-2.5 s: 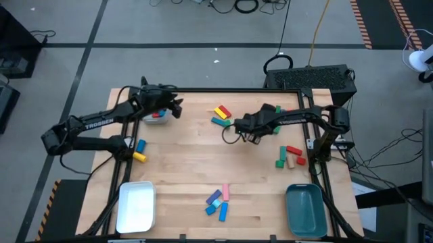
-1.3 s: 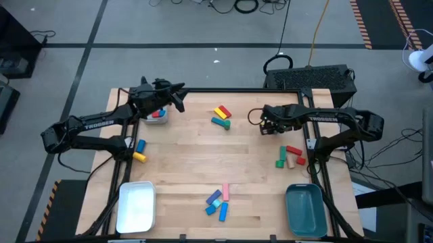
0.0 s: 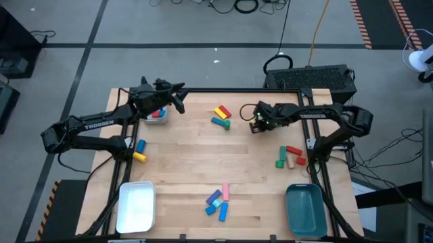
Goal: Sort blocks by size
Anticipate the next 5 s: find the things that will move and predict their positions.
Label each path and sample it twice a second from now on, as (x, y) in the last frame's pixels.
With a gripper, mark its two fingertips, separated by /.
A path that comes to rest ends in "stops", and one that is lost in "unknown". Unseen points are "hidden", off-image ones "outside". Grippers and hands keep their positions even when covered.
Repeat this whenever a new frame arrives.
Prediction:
small green cube: hidden hidden (228, 124) (227, 122) (227, 122) (227, 122) (226, 123) (225, 124) (225, 122) (223, 114) (213, 103)
robot's left gripper: (185, 84)/(190, 89) (198, 92)/(201, 99) (218, 116)/(218, 124) (228, 124)/(228, 132) (228, 120)/(228, 128) (228, 119)/(229, 135) (229, 119)/(230, 133) (231, 121)/(232, 130) (231, 118)/(232, 126) (227, 109)/(230, 117) (217, 96)/(221, 103)
robot's right gripper: (259, 127)/(263, 126) (233, 113)/(235, 110) (227, 127)/(227, 124) (225, 125)/(225, 122) (225, 125)/(225, 122) (226, 125)/(225, 122) (224, 125)/(223, 122) (224, 126)/(223, 123) (225, 125)/(223, 121) (228, 114)/(229, 109) (241, 113)/(246, 107)

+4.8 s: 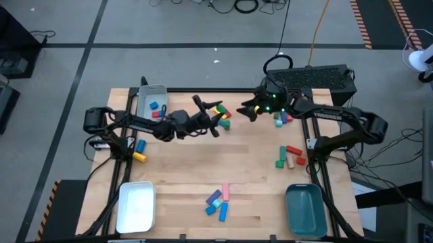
small green cube: (221, 109) (201, 95) hidden hidden hidden hidden hidden hidden hidden hidden hidden
robot's left gripper: (223, 102)/(227, 110) (205, 90)/(209, 96) (169, 88)/(175, 93) (157, 99)/(164, 102) (155, 99)/(164, 103) (175, 93)/(184, 98) (185, 97)/(193, 104) (187, 99)/(194, 106) (190, 103)/(196, 110) (189, 105)/(195, 113) (179, 107)/(186, 114)
robot's right gripper: (237, 110)/(241, 105) (245, 118)/(250, 111) (249, 123)/(255, 115) (249, 127)/(255, 119) (253, 131)/(259, 123) (275, 128)/(282, 119) (279, 130)/(282, 120) (278, 131)/(280, 124) (275, 130)/(277, 126) (255, 126)/(259, 120) (214, 112)/(217, 105)

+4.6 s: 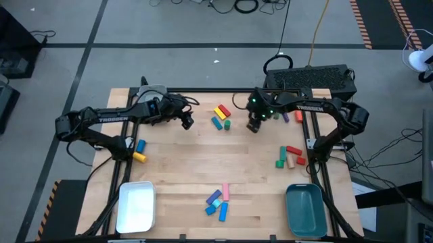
robot's left gripper: (186, 105)/(192, 112) (178, 105)/(185, 112) (170, 104)/(178, 110) (171, 106)/(177, 112) (172, 109)/(177, 113) (174, 105)/(179, 109) (159, 95)/(165, 99) (146, 95)/(152, 98) (146, 95)/(155, 100) (164, 99)/(172, 105) (197, 108)/(202, 118)
robot's right gripper: (248, 123)/(252, 117) (210, 113)/(213, 106) (213, 114)/(216, 107) (214, 115)/(217, 108) (216, 116)/(219, 109) (220, 129)/(223, 121) (236, 133)/(240, 126) (253, 138)/(257, 131) (260, 148)/(264, 141) (274, 160)/(277, 153) (277, 164)/(279, 155)

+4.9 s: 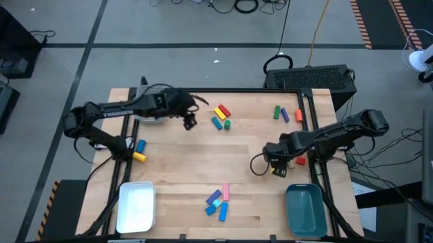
green cube: hidden hidden hidden hidden hidden hidden hidden (246, 163) (239, 156) (235, 151) (232, 148)
robot's left gripper: (190, 105)/(196, 114) (209, 122)/(212, 133) (212, 130)/(214, 142) (225, 139)/(226, 151) (225, 140)/(226, 151) (225, 140)/(227, 152) (225, 140)/(227, 152) (227, 142)/(227, 154) (229, 150)/(228, 162) (232, 146)/(232, 158) (232, 145)/(232, 158)
robot's right gripper: (277, 164)/(279, 155) (281, 167)/(283, 158) (279, 168)/(281, 160) (278, 168)/(279, 162) (278, 169)/(279, 163) (280, 173)/(281, 166) (280, 172)/(282, 166) (255, 173)/(256, 168) (236, 157)/(236, 152) (231, 153)/(232, 149) (230, 151)/(230, 146)

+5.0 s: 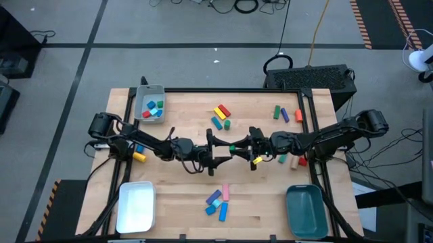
green cube: (232, 148) (232, 146) (232, 146) (231, 143) (223, 124) (186, 96) hidden hidden hidden (162, 99) hidden
robot's left gripper: (232, 145)/(232, 158) (234, 142)/(234, 155) (234, 144)/(234, 153) (232, 137)/(233, 146) (221, 117)/(225, 124) (184, 91)/(191, 96) (159, 98)/(166, 100) (153, 103)/(160, 105) (150, 103)/(161, 105) (163, 94)/(174, 97) (182, 96)/(190, 103)
robot's right gripper: (230, 151)/(230, 146) (229, 148)/(230, 144) (229, 149)/(230, 144) (232, 147)/(233, 139) (250, 135)/(255, 126) (254, 143)/(259, 135) (254, 144)/(259, 136) (252, 144)/(257, 136) (257, 151)/(261, 143) (274, 152)/(280, 144) (283, 155)/(289, 148)

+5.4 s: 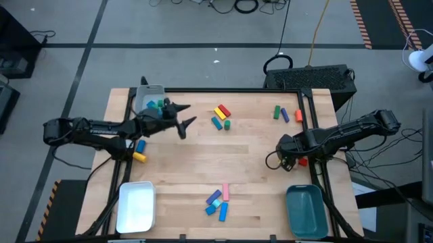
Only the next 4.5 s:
robot's right gripper: (288, 160)/(294, 153) (290, 166)/(295, 158) (296, 172)/(300, 164) (298, 164)/(301, 155) (296, 164)/(302, 156) (297, 165)/(304, 158) (298, 162)/(301, 159) (299, 159)/(299, 159) (310, 154)/(310, 154) (307, 162)/(307, 162)

